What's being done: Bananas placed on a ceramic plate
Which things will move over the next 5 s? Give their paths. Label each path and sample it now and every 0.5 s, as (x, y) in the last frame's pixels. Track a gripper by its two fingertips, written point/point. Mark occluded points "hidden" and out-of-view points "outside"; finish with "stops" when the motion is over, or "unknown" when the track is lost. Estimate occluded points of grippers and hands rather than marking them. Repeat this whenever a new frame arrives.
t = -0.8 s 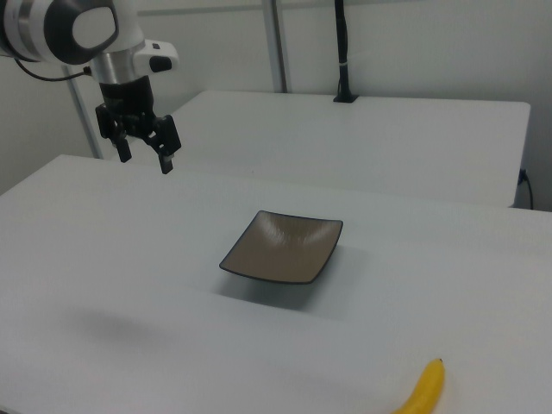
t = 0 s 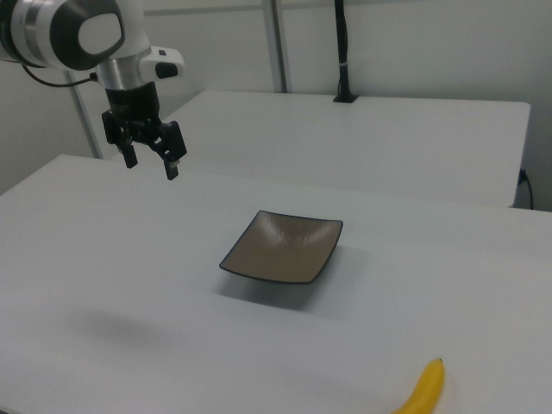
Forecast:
yellow banana: (417, 405) (417, 405) (417, 405) (417, 405) (417, 405) (417, 405) (417, 405) (417, 405) (416, 400) (414, 394) (412, 387)
gripper: (172, 178)/(135, 168) (183, 180)/(146, 169) (240, 197)/(200, 183) (322, 246)/(279, 224) (397, 312)/(352, 284) (433, 372)/(382, 343) (440, 403)/(391, 374) outside/(389, 389) outside/(396, 400) outside/(408, 411) (434, 403)/(416, 394)

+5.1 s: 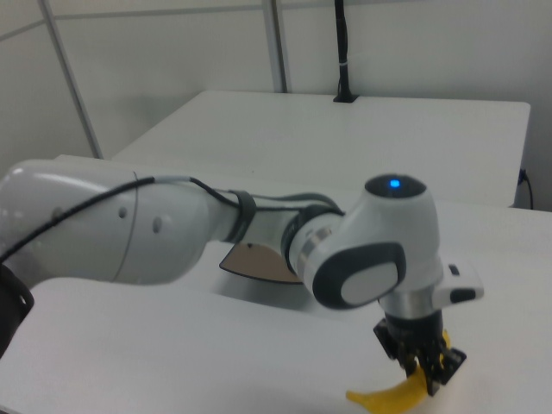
yellow banana: (411, 386) (372, 294) (333, 255) (293, 217) (290, 218) (289, 233) (289, 247) (290, 249) (290, 251) stops
gripper: (436, 395)/(418, 386) (400, 299)/(383, 293) (355, 238)/(339, 232) (313, 224)/(301, 218) (304, 227)/(294, 220) (302, 246)/(293, 238) (303, 255)/(292, 246) (311, 249)/(285, 228) (272, 195)/(243, 174) (186, 159)/(153, 141) (143, 169)/(107, 158)

